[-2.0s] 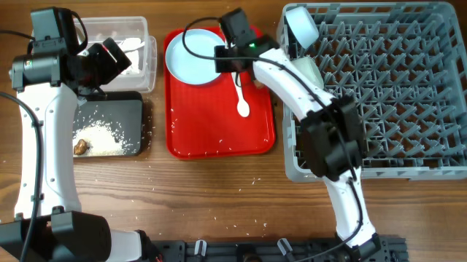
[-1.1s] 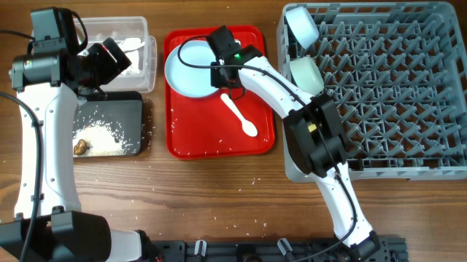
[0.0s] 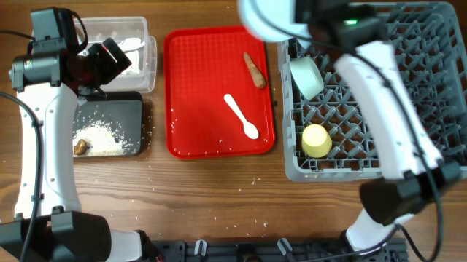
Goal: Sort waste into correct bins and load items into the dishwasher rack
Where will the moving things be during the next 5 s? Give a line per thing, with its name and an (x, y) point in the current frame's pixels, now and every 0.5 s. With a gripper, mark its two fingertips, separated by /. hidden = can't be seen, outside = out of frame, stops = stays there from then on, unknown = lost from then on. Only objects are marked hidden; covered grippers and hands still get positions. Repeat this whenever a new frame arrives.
light blue plate: (274, 10) (346, 40) (353, 46) (349, 48) stops
white plastic spoon: (242, 117) (242, 117) (242, 117) (242, 117) (242, 117) (242, 117) (244, 114) (260, 88) (378, 94) (335, 109) (335, 109)
robot's right gripper: outside (398, 7)/(398, 7) (364, 25)/(377, 16) (274, 27)/outside (231, 92)/(252, 84) (241, 116)/(252, 111) (245, 119)/(246, 119) (266, 74)/(268, 74) (376, 90)/(378, 92) (351, 80)/(367, 97) (308, 57)/(351, 55)

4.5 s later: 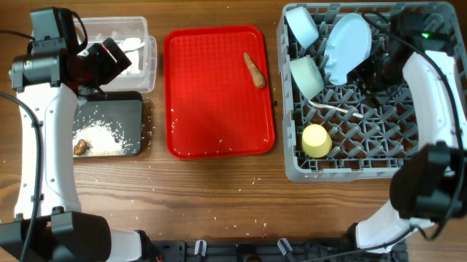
brownish carrot: (255, 71) (255, 71) (255, 71) (255, 71) (245, 74) (242, 76) (247, 76) hidden (107, 125) stops
robot's left gripper: (95, 85)/(126, 60) (95, 85)/(126, 60) (108, 66)/(138, 42) (215, 55)/(245, 45) (237, 78)/(259, 73) (235, 73)/(254, 73) (250, 79)/(254, 79) (114, 81)/(117, 77) (105, 124)/(105, 117) (86, 92)/(110, 63) (86, 88)/(111, 60)
robot's right gripper: (350, 83)/(363, 99) (307, 59)/(349, 56) (312, 56)/(356, 54) (314, 73)/(357, 71) (314, 76)/(358, 74) (314, 76)/(358, 74) (314, 76)/(358, 74) (314, 72)/(357, 70) (313, 70)/(357, 68) (315, 70)/(359, 68) (358, 90)/(415, 87)

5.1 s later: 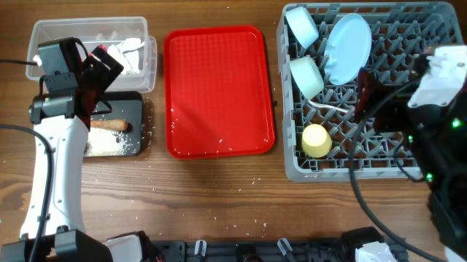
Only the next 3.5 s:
robot's left gripper: (86, 88)/(112, 60) (87, 88)/(113, 61) (87, 88)/(113, 61) (91, 86)/(119, 60) (113, 131)/(146, 123) (119, 142)/(151, 135) stops
robot's right gripper: (360, 72)/(418, 69) (336, 128)/(378, 125) (331, 134)/(370, 131) stops

